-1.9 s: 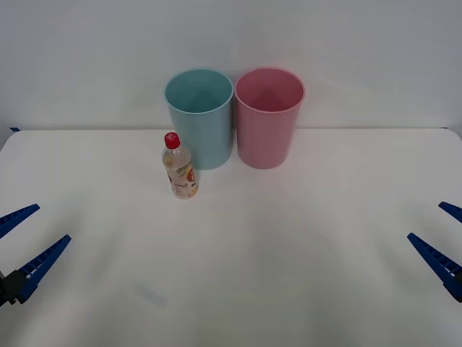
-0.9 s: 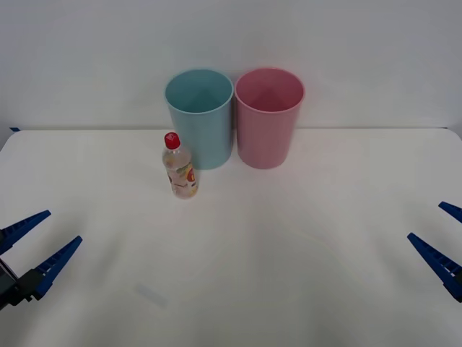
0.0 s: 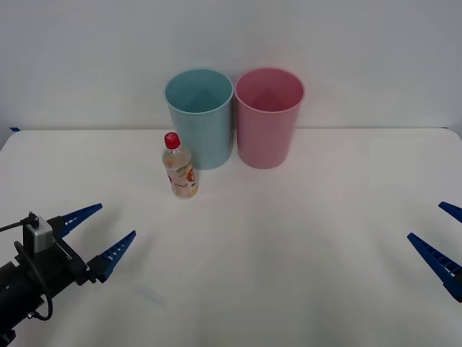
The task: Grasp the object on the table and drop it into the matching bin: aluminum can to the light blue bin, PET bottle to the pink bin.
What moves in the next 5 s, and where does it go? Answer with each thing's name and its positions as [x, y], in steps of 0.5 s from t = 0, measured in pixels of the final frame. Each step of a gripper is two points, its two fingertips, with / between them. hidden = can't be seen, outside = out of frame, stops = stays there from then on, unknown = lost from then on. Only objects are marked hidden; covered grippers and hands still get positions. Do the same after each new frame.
PET bottle with red cap: [180, 168] [180, 168] [180, 168] [180, 168] [180, 168] [180, 168] [180, 168] [176, 167] [169, 164] [162, 162] [151, 148]
robot's left gripper: [132, 233]/[100, 207] [150, 220]/[117, 200] [164, 204]/[132, 190] [179, 193]/[145, 183] [189, 185]/[156, 176] [199, 174]/[166, 166] [206, 166]/[174, 158] [197, 164]/[183, 160] [191, 163]/[183, 161] [178, 162]/[171, 160] [156, 164]/[148, 162]

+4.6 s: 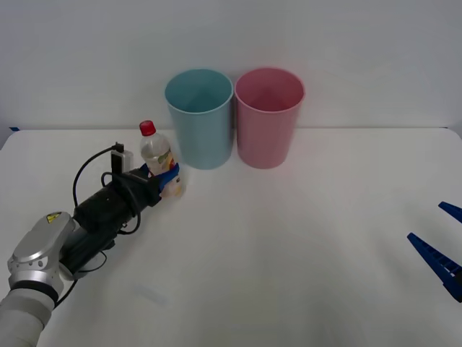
PET bottle with red cap: [161, 161] [148, 145] [135, 129] [123, 97] [143, 68] [205, 48] [256, 30] [271, 16] [277, 28] [274, 71] [270, 115]
robot's left gripper: [174, 163]/[167, 160] [153, 163]/[146, 160] [150, 137]/[143, 134] [145, 102]/[137, 98] [159, 69]/[151, 65] [231, 52]/[224, 48] [283, 29]/[275, 25] [295, 16]/[286, 12] [294, 11]/[284, 8] [310, 16]/[271, 3] [305, 18]/[266, 7]

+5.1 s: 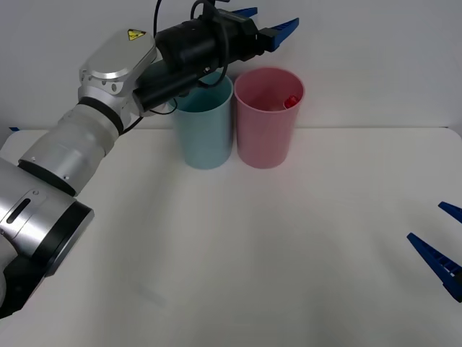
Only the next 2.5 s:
PET bottle with red cap: [269, 127] [268, 123] [267, 119] stops
robot's left gripper: [295, 20]/[258, 9] [242, 40]/[209, 29] [161, 74]/[131, 56] [92, 116]/[62, 88] [54, 153]/[21, 119] [37, 185]/[2, 151]

